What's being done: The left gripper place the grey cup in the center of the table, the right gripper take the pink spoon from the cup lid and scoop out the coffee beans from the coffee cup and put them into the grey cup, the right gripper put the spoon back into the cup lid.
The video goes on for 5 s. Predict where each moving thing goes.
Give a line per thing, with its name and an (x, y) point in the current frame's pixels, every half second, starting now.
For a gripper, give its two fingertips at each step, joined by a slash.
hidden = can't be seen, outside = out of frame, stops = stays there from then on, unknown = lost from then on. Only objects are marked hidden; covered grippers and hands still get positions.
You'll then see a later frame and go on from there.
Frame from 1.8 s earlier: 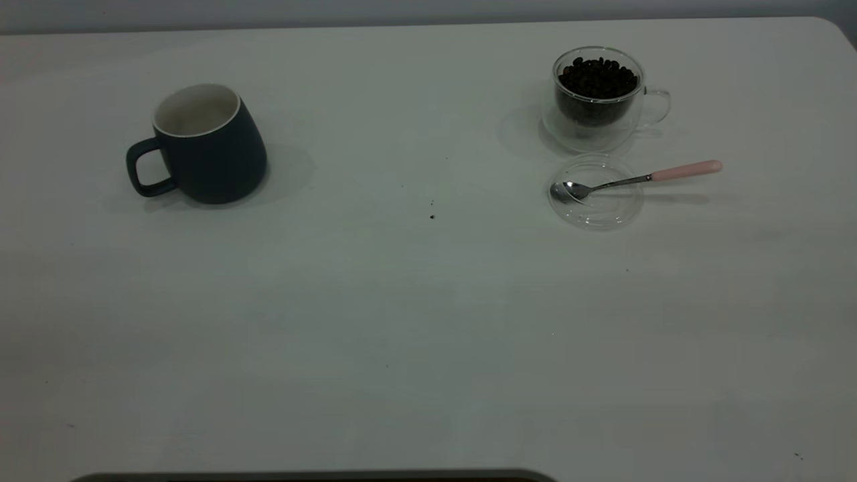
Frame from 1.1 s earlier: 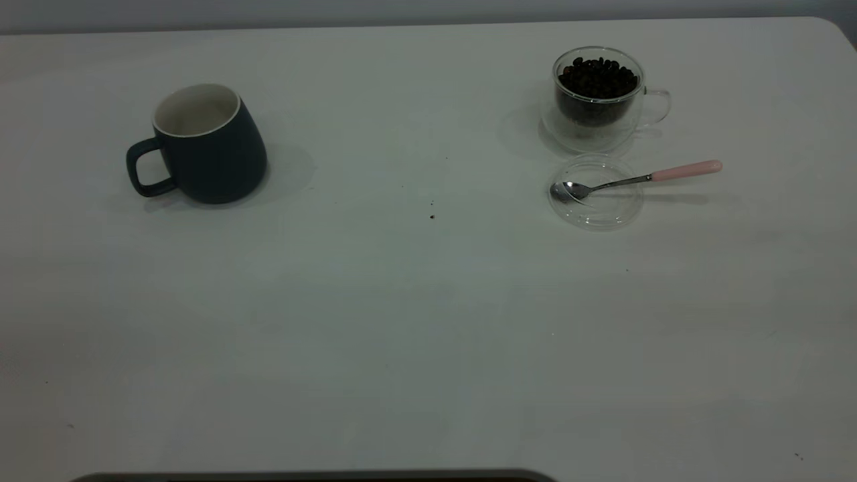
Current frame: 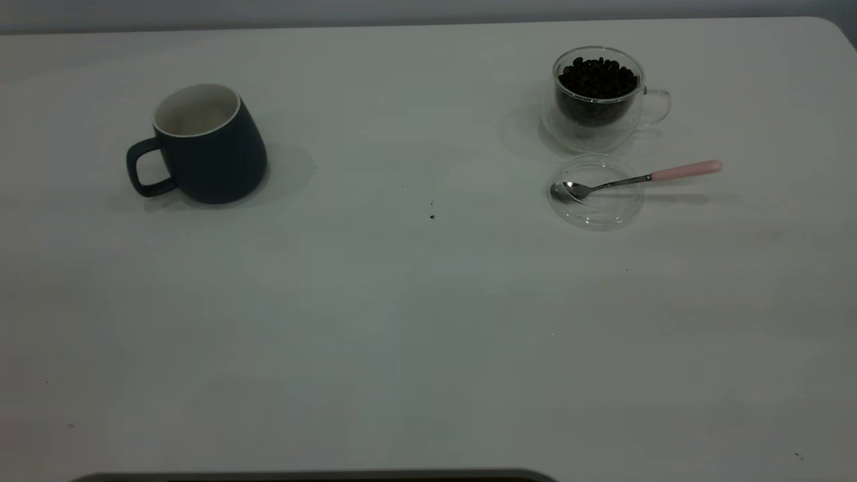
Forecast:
dark grey mug: (204, 145) (204, 145) (204, 145) (204, 145) (204, 145) (226, 142) (305, 145) (384, 148) stops
robot's left gripper: outside outside outside/(49, 97) (61, 65)/(86, 96) (125, 96)/(119, 130) (176, 102)/(164, 136) (256, 100)/(241, 136) (350, 97)/(339, 137) (274, 115)/(262, 150) outside outside

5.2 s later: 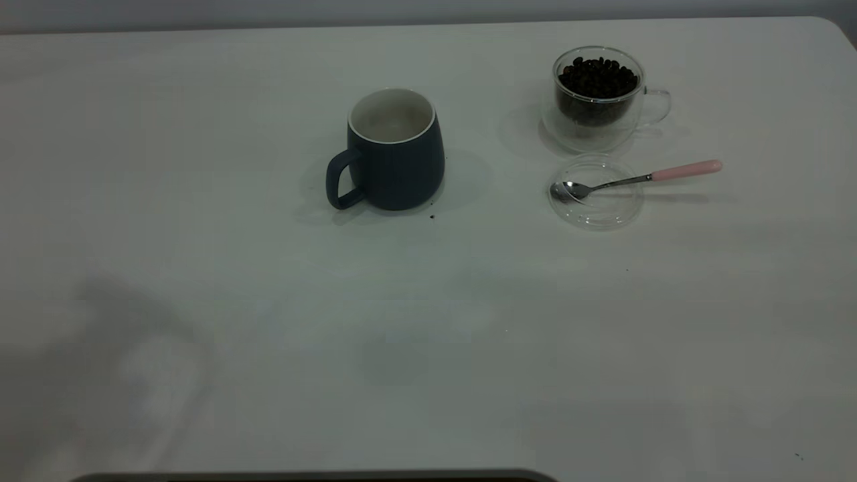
robot's right gripper: outside outside outside outside outside outside outside outside outside outside (794, 97)/(825, 114)

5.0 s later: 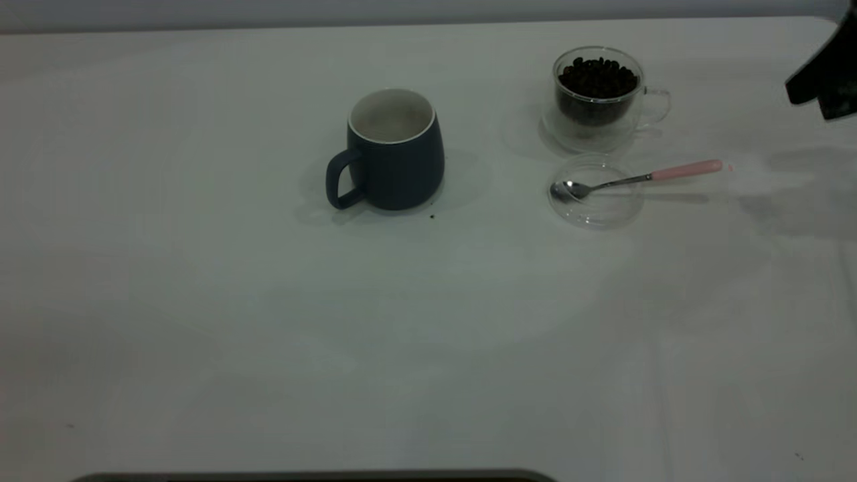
pink-handled spoon: (636, 179) (636, 179) (636, 179) (634, 178) (632, 176) (644, 145) (667, 95) (673, 68) (666, 60) (657, 67) (662, 67)
robot's right gripper: (792, 92)/(824, 107) (759, 139)/(777, 162) (729, 141)/(741, 168) (691, 161)/(702, 189) (667, 168)/(676, 190) (679, 174)/(681, 180) (720, 124)/(722, 129) (714, 4)/(717, 10) (702, 56)/(706, 62) (691, 63)/(695, 69) (702, 60)/(705, 68)

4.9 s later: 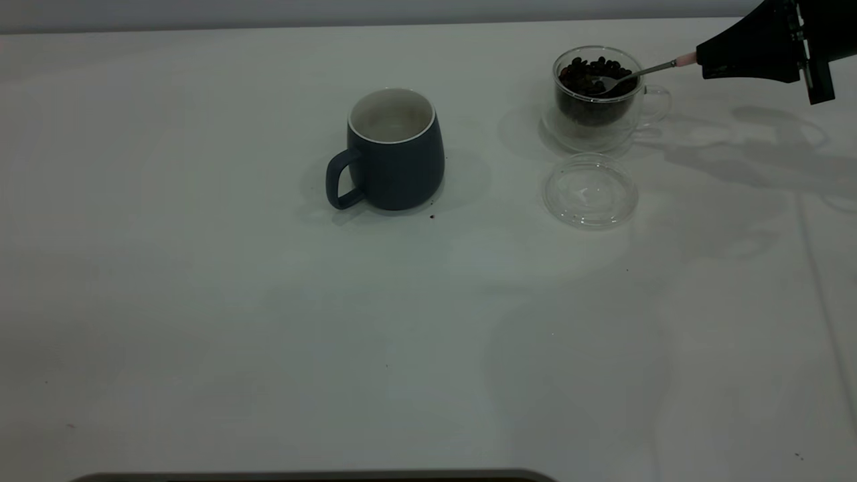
pink-handled spoon: (663, 67) (666, 61) (677, 46) (616, 27) (522, 29) (480, 46) (464, 64) (492, 41) (562, 4) (653, 74) (664, 154)
robot's right gripper: (702, 60)/(705, 68) (704, 57)/(706, 65) (736, 37)/(738, 46) (657, 28)/(660, 37) (557, 13)/(561, 23) (502, 38)/(507, 46) (502, 48)/(506, 52) (500, 63)/(504, 65) outside (739, 111)/(743, 116) (705, 145)/(708, 151)

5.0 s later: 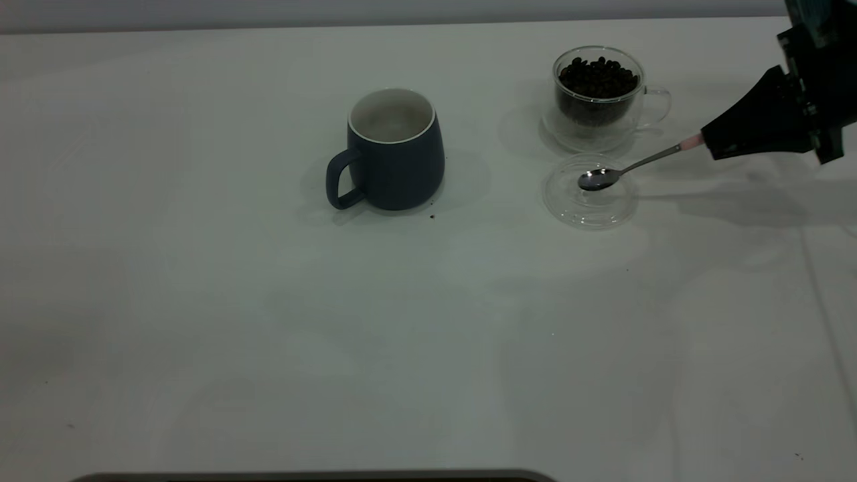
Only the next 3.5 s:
pink-handled spoon: (666, 153) (651, 164) (636, 175) (631, 179) stops
robot's right gripper: (707, 143)/(710, 149) (687, 165)/(690, 172) (676, 172)/(686, 189) (676, 139)/(693, 162) (720, 65)/(749, 74) outside outside outside

